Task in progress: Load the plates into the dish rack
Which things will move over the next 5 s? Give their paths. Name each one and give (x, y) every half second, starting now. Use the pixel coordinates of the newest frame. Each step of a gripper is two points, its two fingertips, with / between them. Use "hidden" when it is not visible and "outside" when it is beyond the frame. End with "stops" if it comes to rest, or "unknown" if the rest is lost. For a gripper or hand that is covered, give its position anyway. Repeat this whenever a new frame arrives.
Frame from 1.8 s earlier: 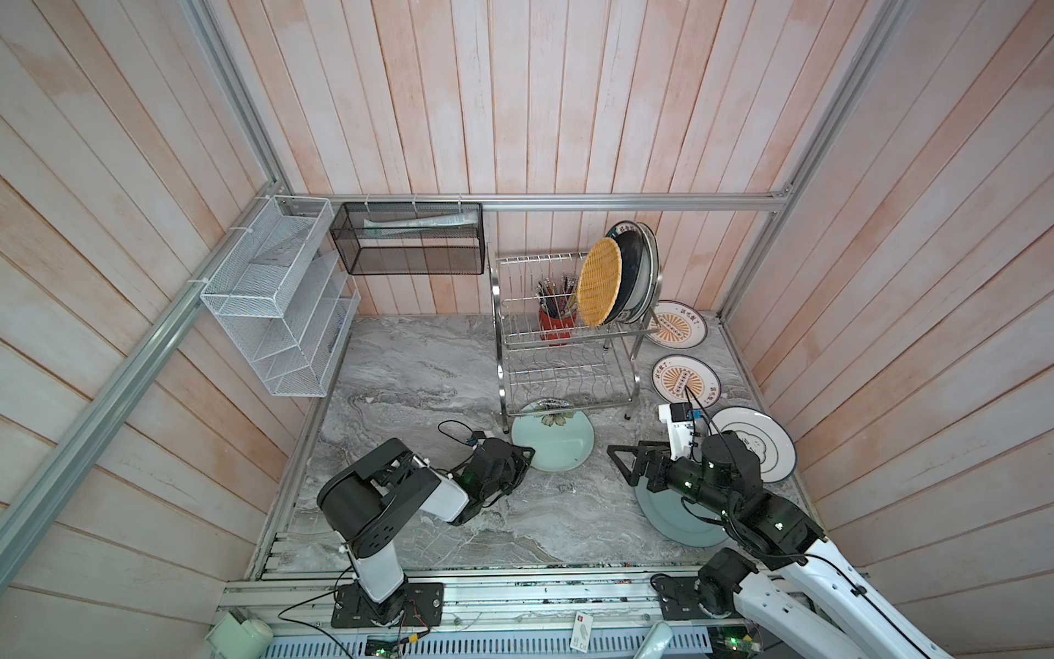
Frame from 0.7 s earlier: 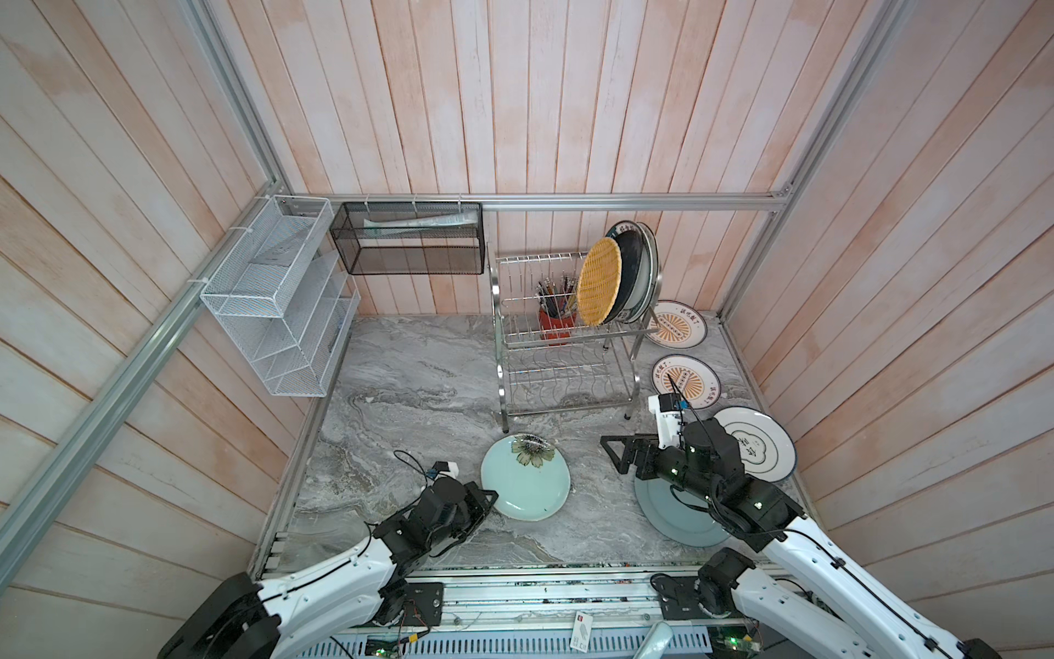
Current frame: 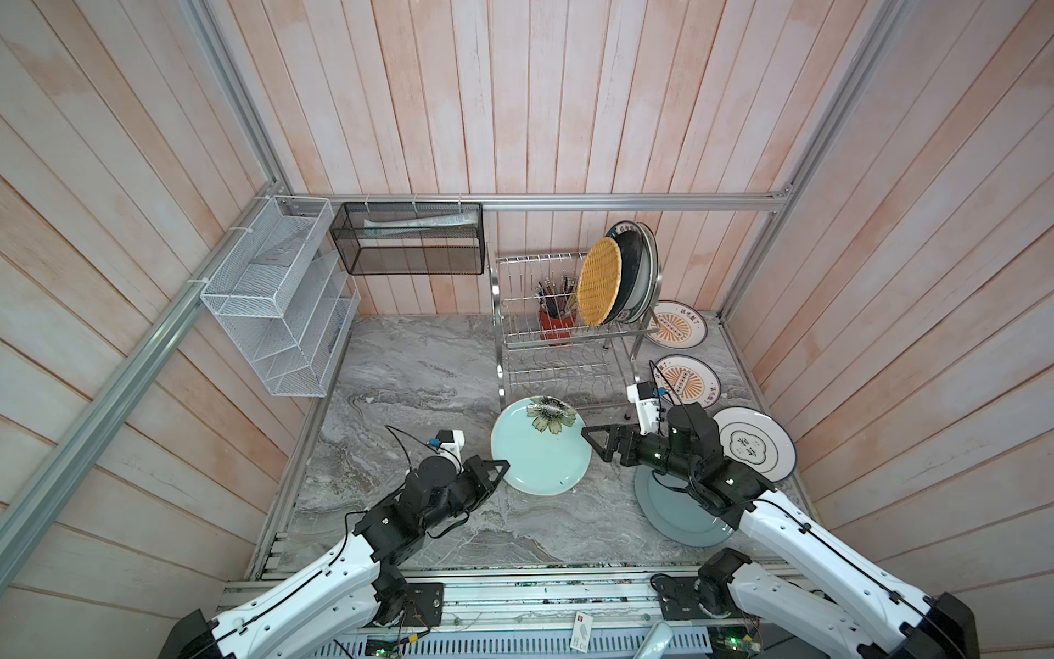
mint green flower plate: (540, 445) (548, 438) (551, 434) (567, 438) (579, 399) (579, 328) (581, 270) (573, 249) (582, 245) (578, 262) (583, 264)
left gripper: (509, 463)/(507, 468) (516, 455)/(514, 460) (519, 452)/(518, 457) (515, 441)/(518, 446) (489, 434)/(505, 443) (452, 435)/(485, 448) (429, 436)/(470, 452) (433, 438)/(474, 457) (442, 440)/(481, 464) stops
right gripper: (581, 428)/(586, 438) (579, 426)/(582, 431) (581, 425)/(585, 430) (599, 431)/(602, 436) (613, 392)/(616, 397) (619, 322)/(622, 327) (620, 262)/(623, 269) (592, 252)/(596, 256) (582, 252)/(587, 254) (572, 264)/(579, 264) (576, 265)/(583, 265)

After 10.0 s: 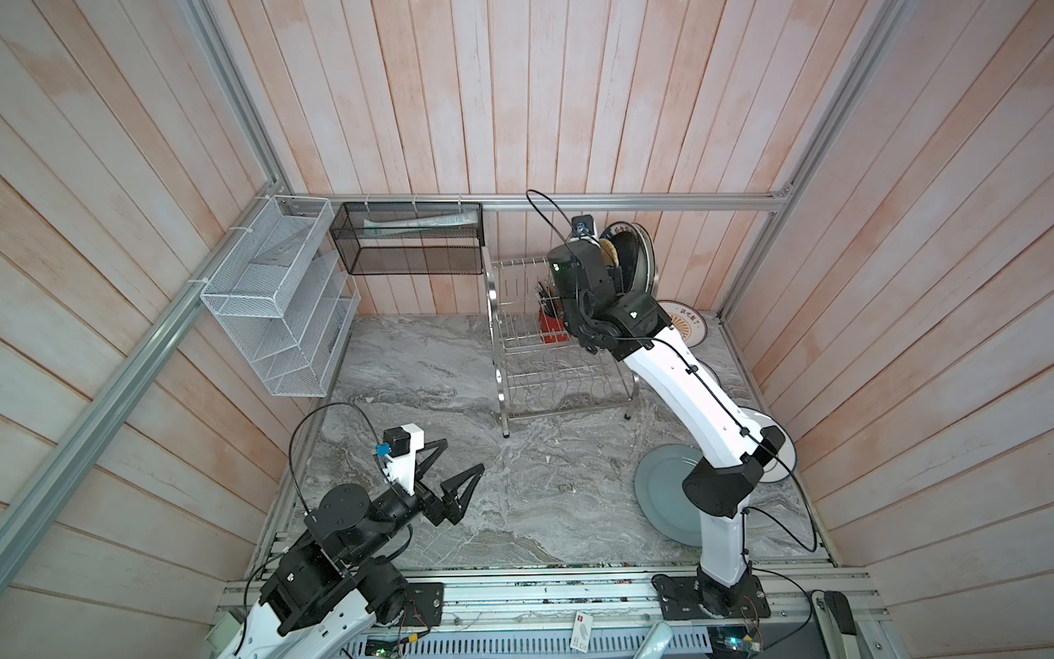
mint green flower plate: (581, 280) (583, 280) (584, 280) (585, 280) (585, 280) (585, 280) (585, 280) (585, 280) (577, 279) (551, 285) (519, 293)
chrome wire dish rack: (567, 338) (567, 338) (567, 338) (567, 338) (567, 338) (567, 338) (567, 338) (567, 338) (561, 336) (536, 342) (504, 351)
left gripper: (446, 440)/(484, 465) (446, 440)/(484, 465) (449, 440)/(486, 463) (456, 440)/(496, 460) (484, 425)/(506, 434) (495, 411)/(509, 418) (497, 403)/(511, 413) (503, 399)/(514, 407) (500, 400)/(509, 406) (476, 408)/(484, 412) (445, 418)/(451, 422)
right gripper: (570, 285)/(580, 285) (563, 282)/(588, 282) (563, 269)/(589, 270) (604, 275)/(608, 300) (629, 362)/(630, 383) (634, 385)/(635, 404) (628, 375)/(631, 392) (625, 372)/(628, 383) (619, 371)/(622, 380) (597, 377)/(601, 385) (570, 386)/(573, 394)

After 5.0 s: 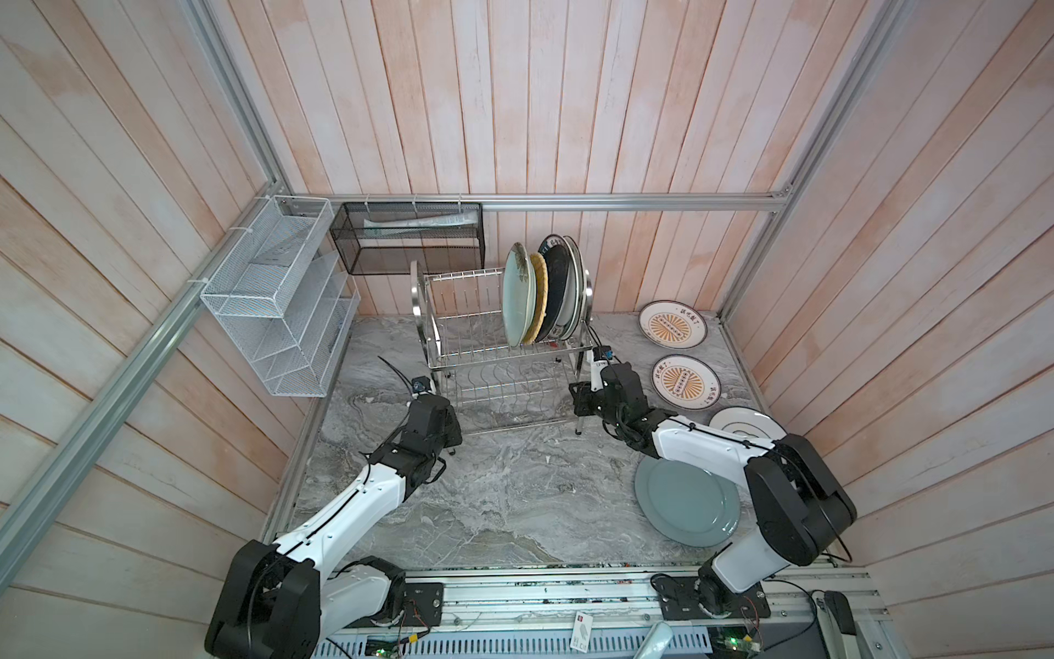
white plate with orange sunburst: (685, 382) (685, 382) (685, 382) (685, 382) (685, 382) (685, 375) (687, 364) (674, 373) (664, 383) (657, 391) (650, 400)
left gripper: (445, 418)/(451, 422) (440, 400)/(458, 395) (423, 400)/(463, 394) (435, 407)/(476, 410) (439, 408)/(479, 416) (438, 409)/(478, 415) (442, 404)/(480, 414) (538, 436)/(563, 469) (595, 445)/(612, 481) (618, 436)/(629, 458) (641, 426)/(647, 436)
right gripper: (570, 386)/(573, 394) (571, 372)/(576, 390) (646, 379)/(647, 395) (672, 390)/(677, 409) (683, 390)/(682, 407) (684, 393)/(683, 401) (685, 389)/(685, 396) (682, 398)/(683, 403) (678, 404)/(680, 410) (673, 408)/(676, 414) (669, 412)/(672, 418)

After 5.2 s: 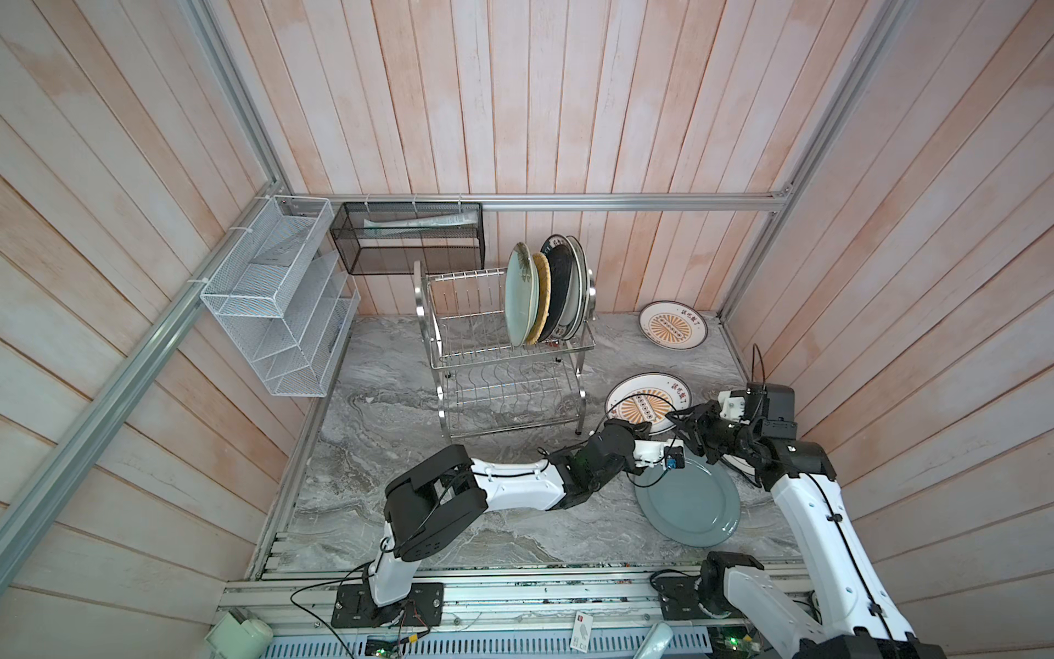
white plate with orange sunburst: (647, 404) (598, 361) (548, 319) (499, 277) (487, 288) (494, 293) (500, 297) (505, 299) stops
left gripper: (651, 422)/(654, 427) (603, 377)/(608, 381) (556, 333)/(562, 334) (509, 288)/(516, 288) (496, 296)/(503, 296) (500, 301)/(507, 301) (505, 306)/(511, 306) (507, 311)/(518, 312) (500, 304)/(518, 304) (477, 296)/(509, 298) (439, 338)/(489, 361)
right gripper: (667, 414)/(670, 420) (664, 394)/(671, 409) (660, 375)/(671, 397) (657, 356)/(672, 386) (654, 359)/(670, 390) (654, 361)/(670, 393) (654, 362)/(670, 394) (654, 362)/(670, 394) (657, 361)/(672, 392) (667, 358)/(679, 387) (685, 355)/(695, 375)

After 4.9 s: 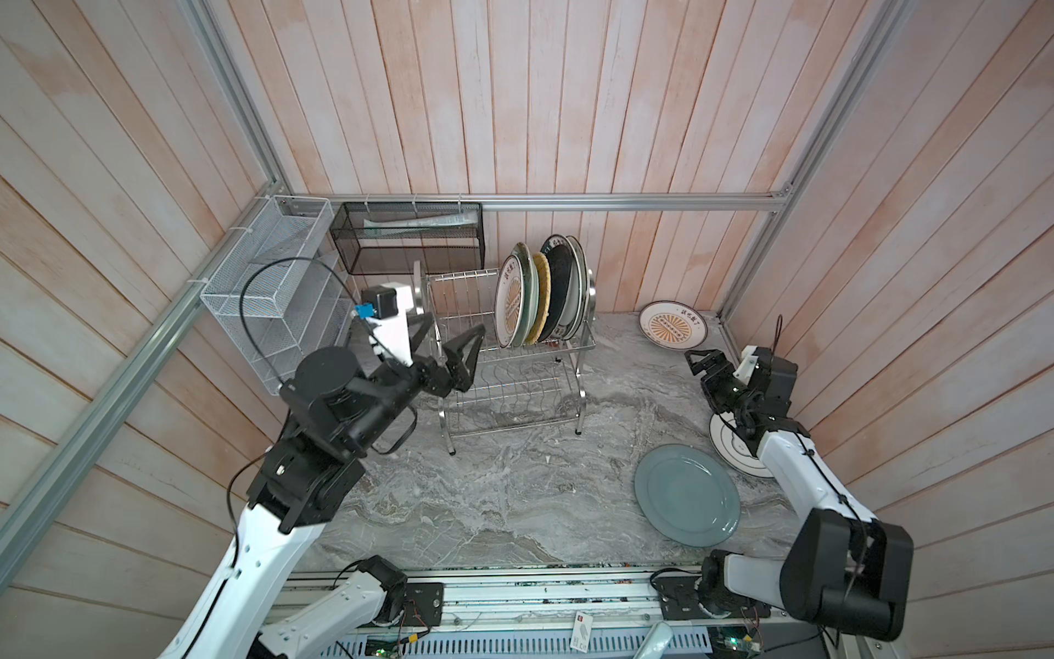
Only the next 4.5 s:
white plate with orange sunburst: (672, 325) (672, 325) (672, 325) (675, 329) (682, 336) (686, 357) (681, 389) (675, 403) (658, 412) (637, 430)
left gripper: (430, 315)/(484, 328) (469, 390)/(506, 427) (481, 402)/(513, 439) (478, 396)/(511, 433) (479, 395)/(511, 432) (579, 420)/(604, 471) (647, 424)/(664, 462) (672, 429)/(678, 444) (660, 439)/(663, 446) (627, 448)/(630, 455)
right gripper: (685, 353)/(695, 374) (688, 350)/(693, 373) (687, 337)/(687, 359) (685, 340)/(685, 354) (687, 358)/(688, 362) (697, 381)/(699, 386) (696, 414)/(698, 419) (693, 427)/(695, 433) (692, 403)/(702, 422) (701, 359)/(710, 387)

